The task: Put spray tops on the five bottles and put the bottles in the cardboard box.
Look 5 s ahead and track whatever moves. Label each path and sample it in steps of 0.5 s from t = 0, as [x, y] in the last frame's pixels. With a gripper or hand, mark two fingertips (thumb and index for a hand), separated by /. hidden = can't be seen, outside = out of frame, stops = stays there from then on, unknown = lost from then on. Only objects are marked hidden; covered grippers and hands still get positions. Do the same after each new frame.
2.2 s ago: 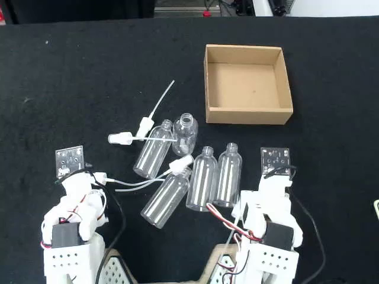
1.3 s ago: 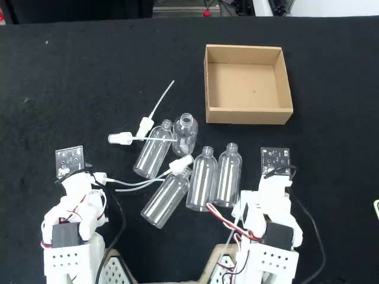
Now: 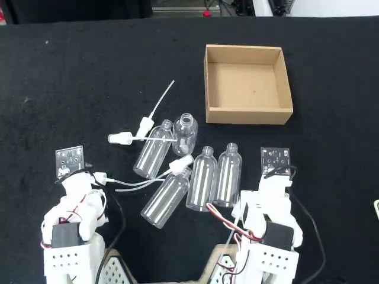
clear plastic bottle: [185, 135] [185, 135] [185, 135] [185, 135] [185, 135] [185, 135] [185, 135] [186, 134] [183, 133] [192, 121] [231, 122]
left gripper: [79, 176]/[85, 177] [79, 176]/[85, 177] [79, 176]/[85, 177] [79, 176]/[85, 177] [79, 176]/[85, 177] [79, 176]/[85, 177] [79, 176]/[85, 177] [79, 176]/[85, 177] [79, 176]/[85, 177] [79, 176]/[85, 177] [89, 176]/[96, 177]
right gripper: [266, 179]/[273, 179] [259, 164]/[273, 163] [236, 155]/[257, 148] [202, 148]/[230, 135] [174, 142]/[209, 122] [171, 137]/[213, 115] [167, 138]/[207, 117] [172, 131]/[204, 119] [171, 129]/[197, 120] [181, 117]/[202, 109] [219, 116]/[242, 111]

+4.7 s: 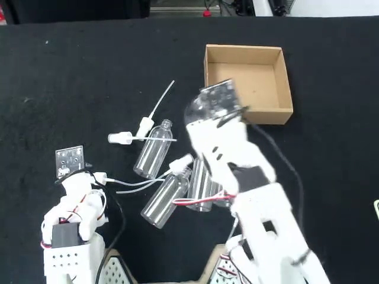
clear plastic bottle: [200, 112] [252, 128] [258, 134] stops
white spray top with tube: [111, 180] [111, 180] [111, 180] [111, 180] [111, 180] [111, 180] [111, 180] [103, 185] [43, 170] [25, 180] [23, 178]
left gripper: [79, 176]/[85, 177] [96, 176]/[102, 177] [52, 158]/[59, 156] [52, 149]/[69, 147] [90, 167]/[81, 181] [97, 171]/[84, 188] [96, 170]/[86, 187] [92, 170]/[84, 181] [40, 151]/[33, 159] [21, 165]/[13, 171] [18, 162]/[12, 167]
right gripper: [188, 109]/[209, 101] [239, 121]/[265, 118] [245, 128]/[270, 125] stops

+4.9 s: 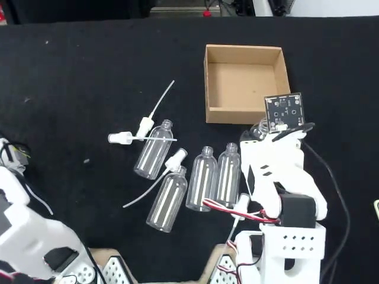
clear plastic bottle: [259, 135] [259, 135] [251, 134] [210, 129] [194, 128] [183, 128] stops
white spray top with tube: [24, 180] [20, 169] [20, 156] [30, 137] [71, 106] [120, 72] [160, 67] [169, 69] [169, 64] [174, 64] [176, 68]
left gripper: [19, 163]/[11, 169] [14, 155]/[17, 157] [11, 142]/[23, 140] [17, 113]/[30, 108] [53, 83]/[75, 79] [98, 52]/[128, 50] [140, 43]/[171, 44] [154, 45]/[183, 49] [154, 40]/[183, 44] [159, 39]/[188, 44] [163, 44]/[192, 50]
right gripper: [246, 130]/[271, 126] [246, 130]/[271, 126] [238, 129]/[263, 124] [196, 128]/[222, 114] [178, 126]/[206, 112] [167, 126]/[195, 111] stops

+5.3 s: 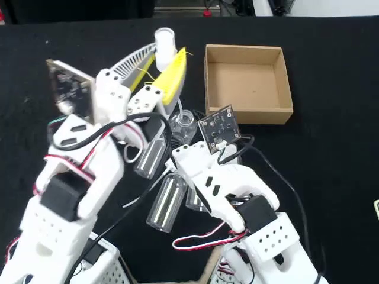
clear plastic bottle: [181, 128] [181, 129] [182, 129] [188, 125] [214, 104] [226, 72] [224, 54] [227, 53] [229, 53] [227, 54] [226, 54]
white spray top with tube: [171, 66] hidden hidden [193, 116] [220, 92] [230, 60] [228, 43] [232, 40] [235, 40] [232, 41] [231, 41]
left gripper: [157, 43]/[185, 47] [167, 54]/[194, 61] [176, 66]/[204, 74] [129, 68]/[156, 71] [65, 115]/[88, 109] [84, 131]/[105, 127] [88, 130]/[109, 126] [95, 130]/[116, 127] stops
right gripper: [165, 125]/[193, 111] [165, 125]/[193, 111] [165, 125]/[193, 111] [171, 123]/[199, 109] [198, 100]/[226, 92] [212, 67]/[236, 63] [212, 47]/[235, 43] [215, 43]/[238, 41] [217, 41]/[240, 42] [216, 43]/[238, 43] [215, 43]/[238, 43]
human hand: outside outside outside outside outside outside [265, 283]/[260, 281] [246, 281]/[241, 275] [235, 268]/[233, 265] [229, 265]/[226, 258] [220, 272]/[216, 263]

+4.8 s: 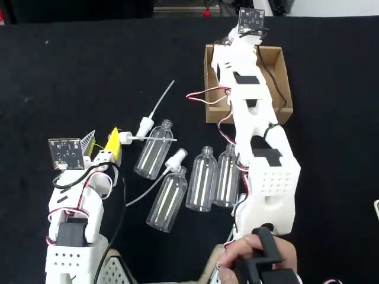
white spray top with tube: [232, 41] [231, 41] [227, 41] stops
left gripper: [95, 130]/[116, 127] [95, 130]/[116, 127] [95, 130]/[116, 127] [95, 130]/[116, 127] [95, 130]/[116, 127] [95, 130]/[116, 127] [94, 130]/[115, 127] [90, 130]/[111, 127] [86, 130]/[107, 126] stops
right gripper: [216, 42]/[238, 42] [215, 45]/[238, 45] [211, 47]/[235, 46] [208, 48]/[236, 47] [209, 52]/[240, 50] [212, 56]/[242, 55] [202, 72]/[233, 70] [175, 106]/[205, 102] [148, 139]/[178, 133] [144, 145]/[173, 142] [141, 154]/[168, 150]
human hand: [223, 270]/[219, 263] [216, 274]/[211, 264] [208, 276]/[204, 265] [209, 275]/[200, 265] outside outside outside outside outside outside outside

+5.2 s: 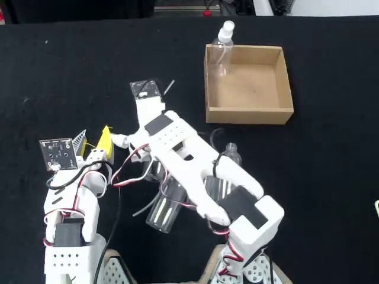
clear plastic bottle: [155, 153] [158, 153] [158, 153] [156, 152] [157, 150] [167, 136] [240, 122] [306, 155] [309, 175] [315, 176] [330, 167]
white spray top with tube: [131, 144] [133, 138] [133, 138] [130, 150] [129, 153] [123, 159] stops
right gripper: [140, 157]/[166, 153] [143, 140]/[172, 136] [145, 140]/[172, 137] [141, 150]/[169, 148] [145, 146]/[169, 147] [155, 130]/[180, 132] [227, 114]/[255, 115] [294, 147]/[319, 154] [298, 171]/[321, 177] [304, 170]/[326, 177] [317, 163]/[341, 171]

